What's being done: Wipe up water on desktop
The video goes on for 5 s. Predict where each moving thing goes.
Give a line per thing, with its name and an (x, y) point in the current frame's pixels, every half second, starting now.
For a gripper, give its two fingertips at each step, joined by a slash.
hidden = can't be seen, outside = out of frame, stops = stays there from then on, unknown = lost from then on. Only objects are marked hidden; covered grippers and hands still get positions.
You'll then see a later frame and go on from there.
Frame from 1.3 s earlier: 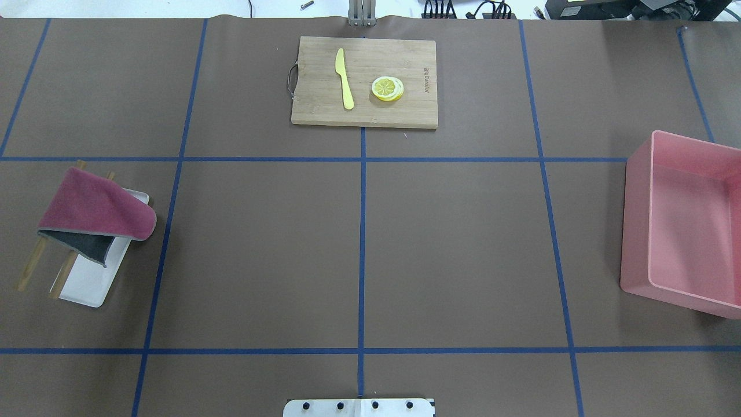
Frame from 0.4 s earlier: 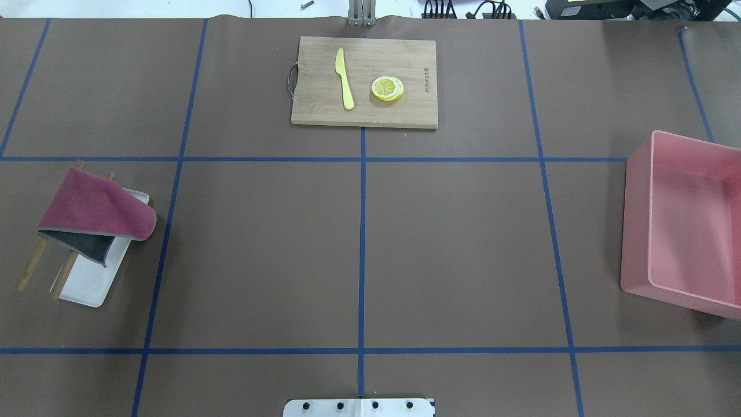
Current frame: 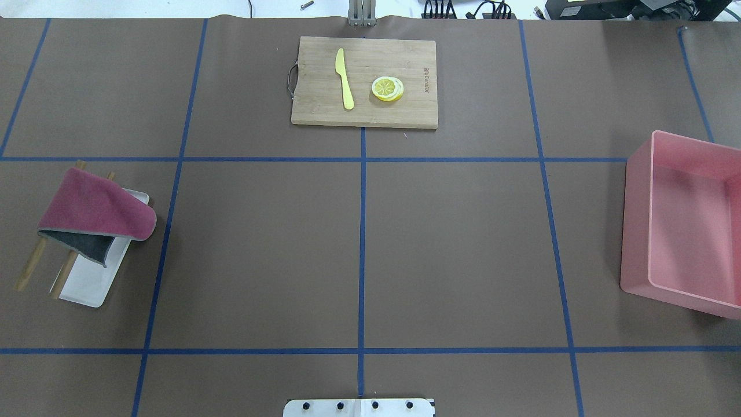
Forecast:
pink and gray cloth: (95, 213) (95, 213) (95, 213) (95, 213) (95, 213) (95, 213) (101, 206) (124, 177) (161, 153) (211, 132) (260, 112)
left gripper: outside outside outside (71, 171)/(68, 177) (72, 173)/(69, 179) (72, 175)/(70, 181) (79, 169)/(77, 176) (102, 140)/(101, 148) (139, 115)/(137, 123) (188, 92)/(185, 100) (237, 70)/(233, 77)
right gripper: outside outside outside outside outside outside outside (609, 114)/(609, 108) (550, 132)/(556, 124) (435, 168)/(454, 155) (321, 205)/(352, 185)

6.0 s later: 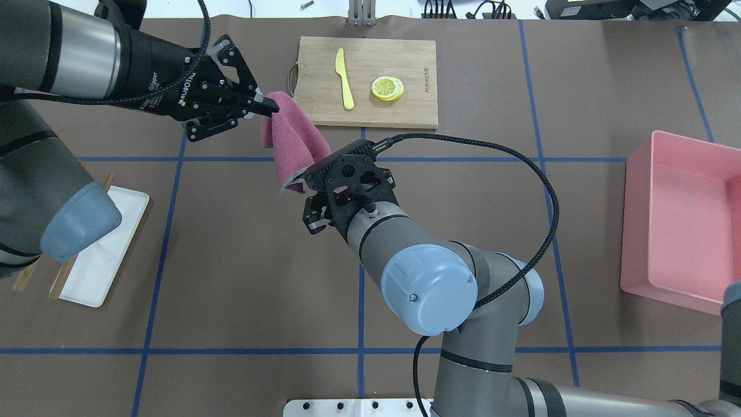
pink and gray cloth: (299, 142) (324, 170) (348, 203) (369, 173) (468, 184) (514, 208) (468, 239) (361, 249) (381, 259) (446, 270) (509, 278)
left gripper: (278, 105)/(272, 112) (273, 104)/(264, 116) (239, 98)/(216, 122) (139, 101)/(99, 120) outside outside outside outside outside outside outside
right gripper: (306, 202)/(329, 180) (319, 200)/(334, 186) (344, 190)/(351, 182) (380, 165)/(387, 155) (456, 170)/(460, 161) (508, 192)/(508, 184) (460, 228)/(463, 220) (352, 239)/(357, 231) (381, 254)/(384, 246) (457, 271)/(457, 262) (507, 275)/(507, 266)

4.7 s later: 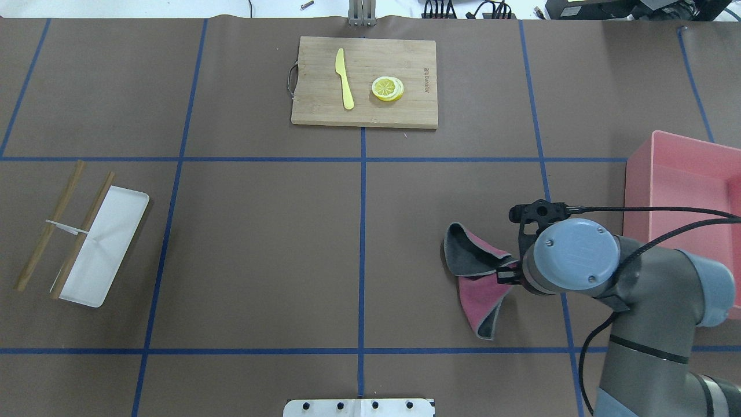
pink and gray cloth: (480, 276) (516, 276) (446, 261) hidden (367, 270) (531, 208) (665, 210) (709, 250) (691, 252) stops
right gripper: (497, 278)/(497, 269) (501, 272)/(502, 262) (412, 265)/(414, 256) (364, 267)/(367, 258) (359, 253)/(364, 244) (526, 184)/(526, 174) (698, 192)/(695, 182) outside outside outside outside

